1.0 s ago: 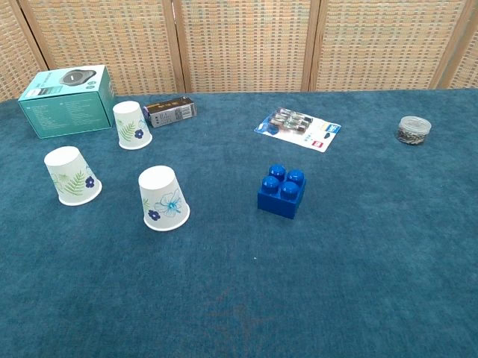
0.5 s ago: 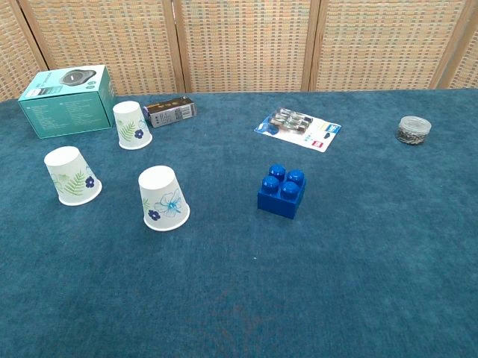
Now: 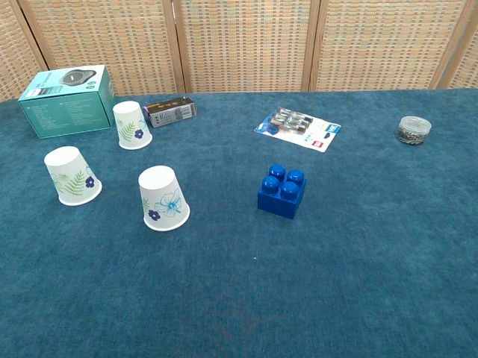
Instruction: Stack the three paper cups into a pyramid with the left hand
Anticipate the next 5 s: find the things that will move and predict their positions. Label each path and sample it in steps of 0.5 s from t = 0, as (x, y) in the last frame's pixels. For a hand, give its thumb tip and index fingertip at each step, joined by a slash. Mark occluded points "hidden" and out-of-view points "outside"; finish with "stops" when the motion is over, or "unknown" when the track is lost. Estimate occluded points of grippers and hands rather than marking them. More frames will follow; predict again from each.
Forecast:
white paper cup with fern and flower print: (132, 126) (132, 126) (132, 126) (132, 126) (132, 125) (143, 106) (136, 115) (125, 133) (118, 154) (113, 167) (119, 174)
five-fingered robot hand: outside (68, 95)/(91, 37) (106, 120)/(125, 71) (127, 132)/(144, 96) (140, 125)/(146, 112) (151, 104)/(155, 92) (139, 112)/(149, 98) (125, 129)/(138, 115) (120, 151)/(131, 137) (115, 164)/(126, 150) (108, 172)/(142, 136)

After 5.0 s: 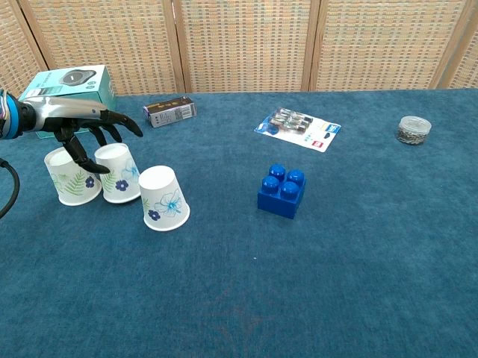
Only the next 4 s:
white paper cup with blue flower print: (163, 199) (163, 199) (163, 199) (163, 199) (162, 189) (142, 140) (81, 122) (71, 132) (78, 134)
five-fingered robot hand: (108, 172)/(142, 136) (120, 164)/(168, 111) (129, 178)/(186, 126) (139, 197)/(185, 164) (145, 188)/(173, 164) (123, 138)/(149, 111) (59, 120)/(84, 93) (51, 131)/(75, 105) (56, 131)/(88, 98)

